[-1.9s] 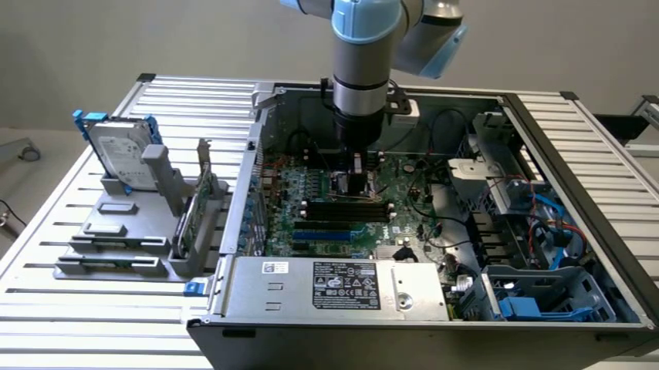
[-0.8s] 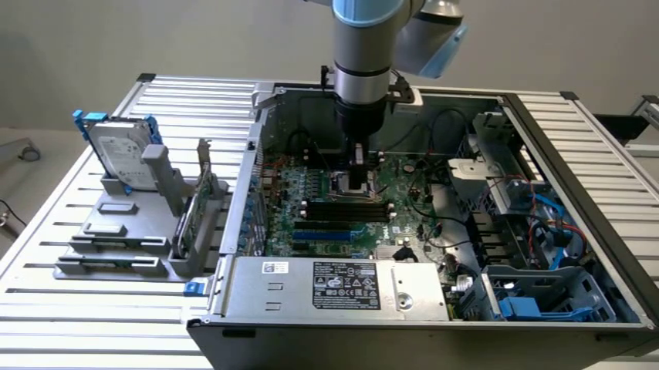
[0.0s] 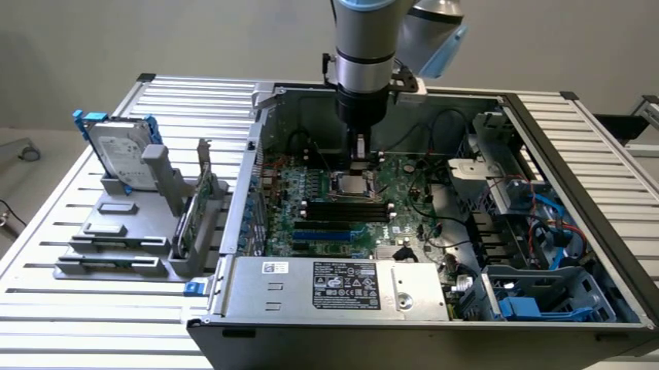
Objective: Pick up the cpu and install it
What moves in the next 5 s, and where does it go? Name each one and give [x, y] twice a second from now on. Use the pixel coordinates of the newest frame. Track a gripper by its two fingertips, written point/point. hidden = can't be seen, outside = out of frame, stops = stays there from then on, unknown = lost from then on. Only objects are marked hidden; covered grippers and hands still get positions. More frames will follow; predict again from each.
gripper: [356, 175]/[355, 165] [354, 170]/[354, 166] [349, 167]/[349, 167] [345, 167]/[345, 166] [340, 166]/[340, 166] [340, 166]/[340, 166] [340, 166]/[340, 166] [340, 166]/[340, 166] [351, 165]/[351, 165] [365, 163]/[365, 163] [379, 159]/[379, 159]

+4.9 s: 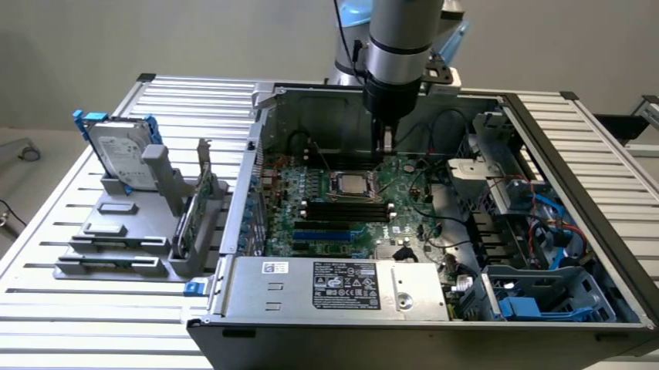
metal CPU socket retention plate: [385, 178] [385, 178] [385, 178] [385, 178] [385, 178] [383, 177] [382, 176] [381, 176] [374, 174] [365, 177] [354, 182]
gripper: [376, 160]/[376, 160] [390, 157]/[390, 156] [404, 156]/[404, 155] [408, 158]/[408, 157] [407, 162]/[407, 161] [406, 165]/[406, 165] [399, 165]/[399, 165] [392, 165]/[392, 165] [386, 167]/[386, 167] [379, 170]/[379, 170] [373, 172]/[373, 172]

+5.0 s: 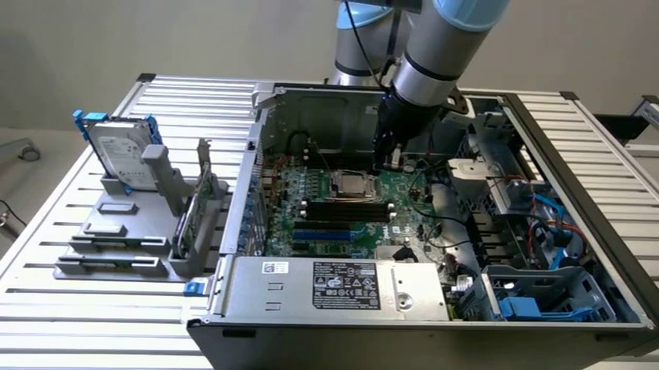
gripper: [373, 172]/[373, 172] [365, 173]/[365, 172] [353, 174]/[353, 173] [341, 175]/[341, 174] [334, 176]/[334, 175] [333, 174]/[333, 173] [333, 176]/[333, 176] stops

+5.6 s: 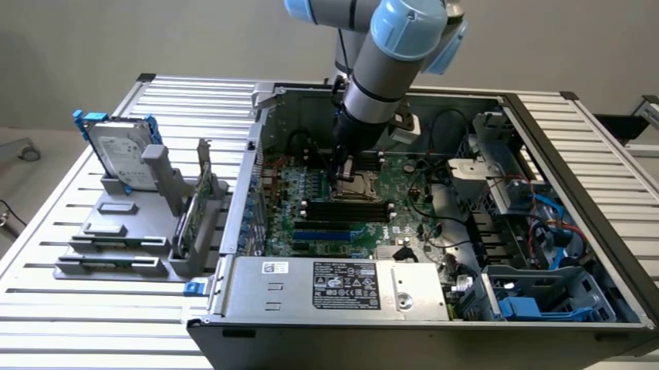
gripper: [332, 179]/[332, 179] [332, 179]/[332, 179] [330, 179]/[330, 179] [326, 179]/[326, 178] [317, 178]/[317, 178] [309, 176]/[309, 175] [308, 174]/[308, 174] stops

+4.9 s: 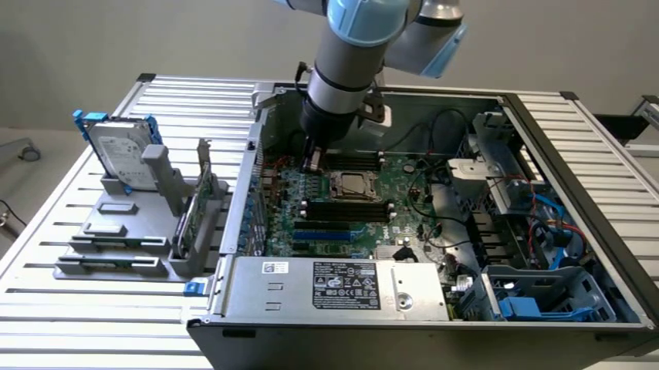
gripper: [306, 171]/[306, 171] [307, 169]/[307, 168] [307, 167]/[307, 166] [306, 164]/[306, 164] [306, 161]/[307, 161] [306, 158]/[306, 157] [306, 154]/[306, 154] [307, 150]/[307, 149] [307, 147]/[307, 147] stops

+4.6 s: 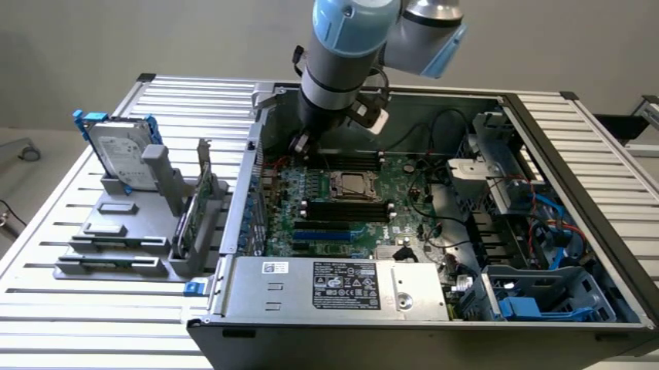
thin metal socket lever: [324, 157] [326, 157] [328, 156] [331, 156] [336, 156] [341, 158] stops
gripper: [309, 146]/[309, 146] [312, 147]/[313, 146] [318, 148]/[318, 147] [323, 147]/[323, 147] [328, 146]/[328, 146] [331, 147]/[331, 146] [334, 149]/[335, 149] [336, 153]/[337, 152] [337, 156]/[337, 156] stops

